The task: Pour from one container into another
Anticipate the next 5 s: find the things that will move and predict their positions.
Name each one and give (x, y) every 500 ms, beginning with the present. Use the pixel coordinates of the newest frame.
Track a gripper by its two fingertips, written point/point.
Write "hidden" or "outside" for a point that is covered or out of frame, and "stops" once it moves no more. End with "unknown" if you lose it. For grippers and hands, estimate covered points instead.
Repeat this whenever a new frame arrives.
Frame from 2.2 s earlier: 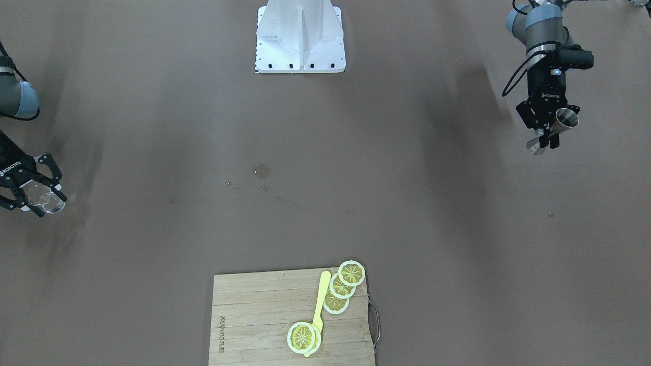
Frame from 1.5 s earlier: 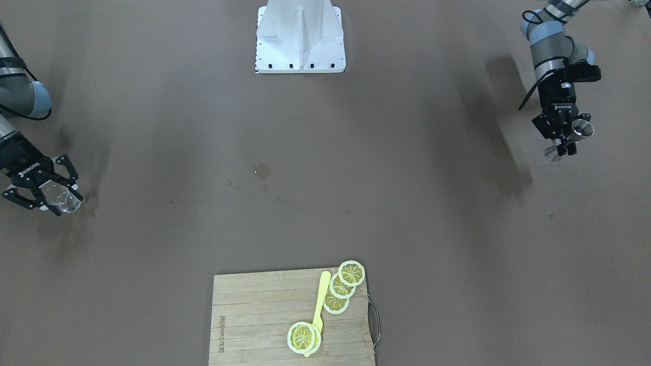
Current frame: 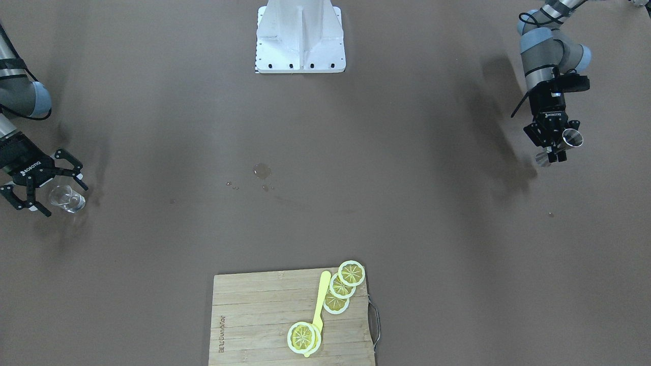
metal jigger: (560, 147) (554, 149) (547, 151) (544, 152) (543, 153) (541, 154) stops
robot's left gripper: (563, 163)/(555, 163) (550, 166)/(543, 167) (548, 167)/(541, 168) (547, 168)/(539, 168) (546, 169)/(539, 169) (545, 170)/(537, 170) (543, 171)/(534, 171) (550, 168)/(524, 169) (553, 165)/(520, 167) (553, 164)/(520, 166) (554, 158)/(520, 160)
robot's right gripper: (87, 192)/(53, 216) (89, 188)/(55, 213) (63, 186)/(26, 213) (24, 176)/outside (3, 153)/outside outside outside outside outside outside outside

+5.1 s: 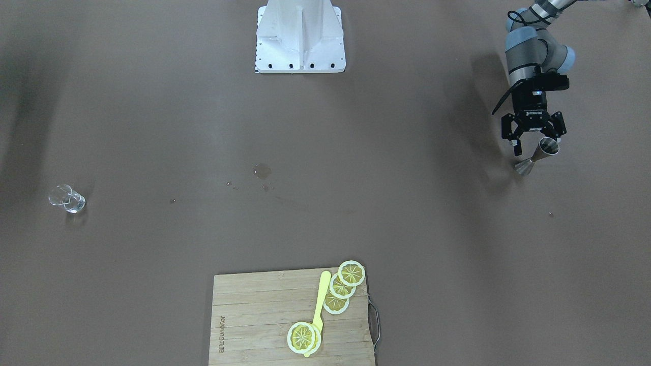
robot's left gripper: (555, 155)/(521, 157) (555, 139)/(520, 140) (552, 122)/(517, 121) (543, 105)/(504, 101) (523, 109)/(480, 101) (511, 135)/(464, 124) (530, 179)/(475, 168) (553, 202)/(498, 189) (572, 187)/(523, 171) (637, 175)/(588, 159) outside

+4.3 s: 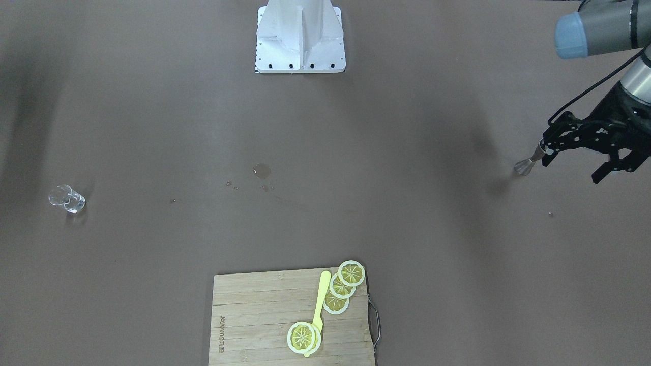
robot's left gripper: (595, 179)/(548, 164) outside outside outside stops

